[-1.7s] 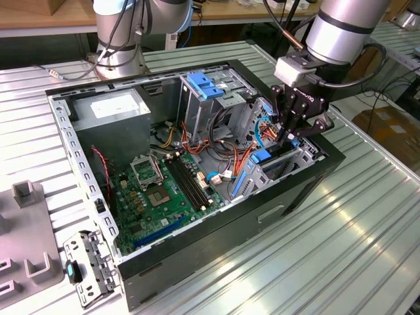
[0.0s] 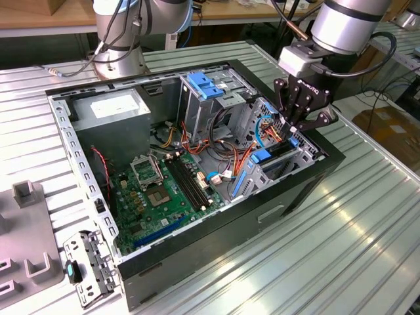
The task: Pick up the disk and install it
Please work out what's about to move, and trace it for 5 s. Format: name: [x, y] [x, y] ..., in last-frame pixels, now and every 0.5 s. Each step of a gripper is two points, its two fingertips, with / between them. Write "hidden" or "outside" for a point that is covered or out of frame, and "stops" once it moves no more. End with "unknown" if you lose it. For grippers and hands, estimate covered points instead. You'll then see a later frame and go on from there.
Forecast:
gripper: [287, 136]/[287, 136] [287, 136]/[287, 136] [287, 136]/[287, 136] [286, 136]/[286, 136] [281, 138]/[281, 138] [282, 133]/[283, 133] [284, 124]/[284, 124] [286, 120]/[287, 121] [281, 114]/[281, 114] stops

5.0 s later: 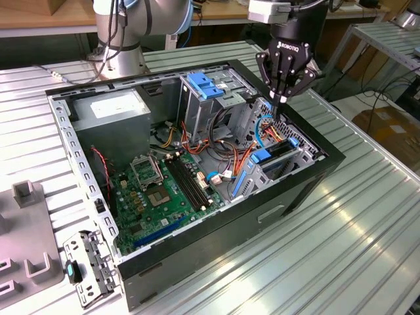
gripper: [279, 112]/[279, 113] [277, 113]/[282, 116] [275, 117]/[281, 119] [275, 121]/[278, 122] [276, 121]/[278, 122] [277, 125]/[279, 126] [278, 130]/[281, 132] [281, 138]/[283, 139] [280, 139]/[282, 140] [277, 137]/[280, 139] [276, 138]/[279, 139]

